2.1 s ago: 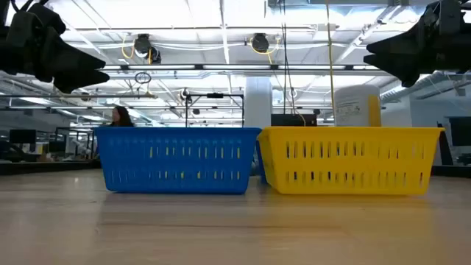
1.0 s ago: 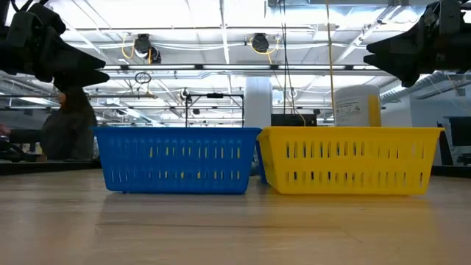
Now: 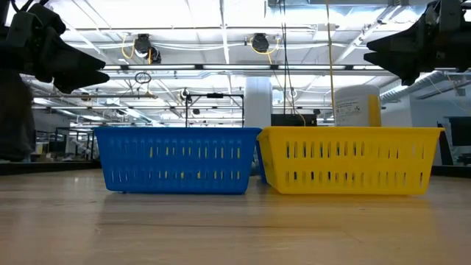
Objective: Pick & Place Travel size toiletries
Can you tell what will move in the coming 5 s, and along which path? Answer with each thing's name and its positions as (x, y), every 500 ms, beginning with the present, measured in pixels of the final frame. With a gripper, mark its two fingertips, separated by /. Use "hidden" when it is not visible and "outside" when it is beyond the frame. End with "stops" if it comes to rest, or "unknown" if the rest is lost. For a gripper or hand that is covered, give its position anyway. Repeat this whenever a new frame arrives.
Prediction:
robot's left gripper: (111, 77)/(104, 64) (112, 74)/(106, 61) (113, 66)/(106, 54) (112, 43)/(109, 26) (112, 45)/(109, 25) (119, 50)/(117, 31) (124, 48)/(125, 31) stops
robot's right gripper: (367, 58)/(365, 65) (367, 50)/(364, 60) (340, 42)/(339, 50) (281, 67)/(286, 70) (249, 112)/(256, 111) (240, 131)/(251, 130) (236, 132)/(249, 133) (233, 150)/(247, 150) (238, 160)/(252, 160) (240, 164)/(251, 164) (236, 154)/(246, 154)

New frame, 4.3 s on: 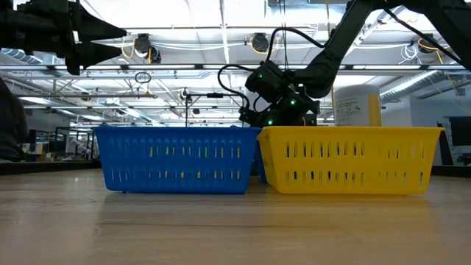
black computer mouse: hidden hidden hidden (238, 57) (236, 25) (239, 5) hidden hidden (241, 1) (238, 9) (213, 31)
robot's left gripper: (124, 49)/(126, 32) (124, 50)/(126, 33) (124, 47)/(125, 28) (140, 39)/(139, 16) (191, 27)/(192, 1) (232, 23)/outside (240, 4)/outside (256, 1)/outside outside (257, 12)/(260, 2) (229, 53)/(231, 44)
robot's right gripper: (239, 164)/(252, 163) (240, 164)/(250, 164) (231, 125)/(241, 128) (220, 51)/(227, 59) (210, 9)/(217, 22) outside outside outside outside outside outside

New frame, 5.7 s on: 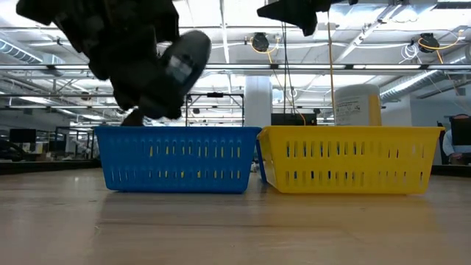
black computer mouse: (182, 68) (188, 95) (181, 134) (173, 172) stops
yellow plastic basket: (350, 160) (350, 160) (364, 160) (378, 160) stops
robot's left gripper: (183, 119)/(183, 111) (187, 147)/(187, 139) (196, 142)/(198, 126) (220, 72)/(221, 47) (229, 12)/outside (231, 20)/(237, 0) (231, 24)/(237, 5) stops
robot's right gripper: outside/(260, 15) outside/(261, 17) (262, 16)/(264, 29) (270, 72)/(278, 75) (269, 132)/(277, 131) (262, 148)/(270, 146) (260, 159)/(268, 156) (262, 161)/(266, 160) (264, 160)/(264, 160) (255, 125)/(255, 125) (247, 52)/(247, 52)

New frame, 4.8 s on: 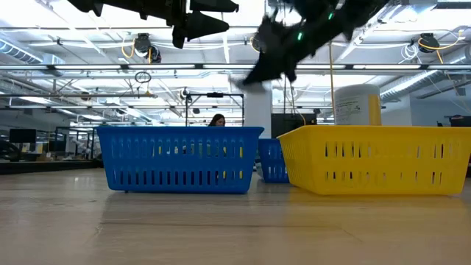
small white toothpaste tube: (248, 85) (250, 43) (250, 37) (248, 30) (250, 30) (251, 29) (247, 37) (262, 49) (294, 80) (328, 97) (348, 104)
robot's left gripper: (231, 26)/(237, 7) (230, 26)/(236, 10) (230, 28)/(236, 12) (235, 20)/(237, 7) (235, 15)/(236, 12) (236, 12)/(236, 9) (232, 23)/(232, 19) (244, 32)/(244, 28) (274, 67)/(274, 63) (302, 69)/(303, 64) (321, 82)/(324, 75)
robot's right gripper: (247, 80)/(247, 80) (249, 41)/(249, 41) (247, 34)/(247, 34) (244, 26)/(244, 26) (245, 27)/(245, 27) (246, 20)/(246, 23) (248, 15)/(247, 25) outside outside stops

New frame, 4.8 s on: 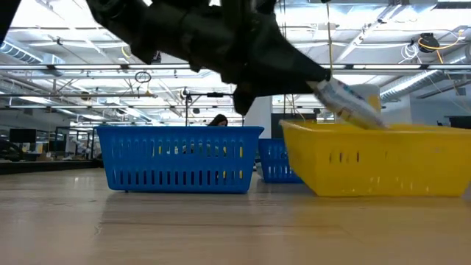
small white toothpaste tube: (349, 104) (347, 105) (358, 146) (367, 176) stops
robot's left gripper: (322, 81)/(325, 75) (321, 83)/(324, 75) (316, 93)/(324, 75) (293, 88)/(303, 62) (264, 72)/(275, 52) (262, 76)/(274, 57) stops
robot's right gripper: outside outside outside (305, 13)/(300, 22) (308, 95)/(314, 96) (305, 133)/(313, 133) (307, 153)/(315, 152) (306, 154)/(314, 154) (304, 169)/(312, 168) (305, 164)/(305, 164) (294, 119)/(294, 119)

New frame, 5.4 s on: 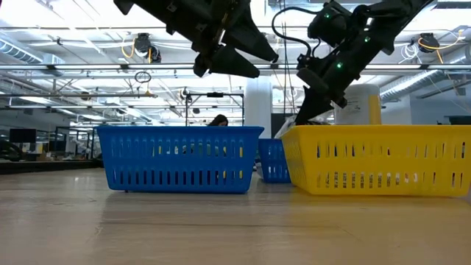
black item in clear plastic wrap: (297, 135) (296, 133) (295, 131) (292, 121) (286, 85) (279, 48) (274, 19) (275, 22) (245, 60) (207, 93) (198, 112)
robot's left gripper: (261, 74)/(275, 57) (261, 75)/(274, 59) (261, 75)/(274, 59) (258, 78)/(271, 64) (237, 67)/(250, 56) (250, 38)/(261, 21) (263, 11)/outside (265, 6)/(266, 5) (242, 50)/(242, 49) (200, 89)/(201, 88) (198, 102)/(198, 101)
robot's right gripper: (299, 117)/(299, 117) (298, 116)/(298, 116) (298, 116)/(298, 116) (288, 106)/(288, 106) (283, 57)/(283, 57) (282, 12)/(282, 12) outside outside (283, 2)/(283, 7) (285, 11)/(284, 17) (286, 14)/(285, 20)

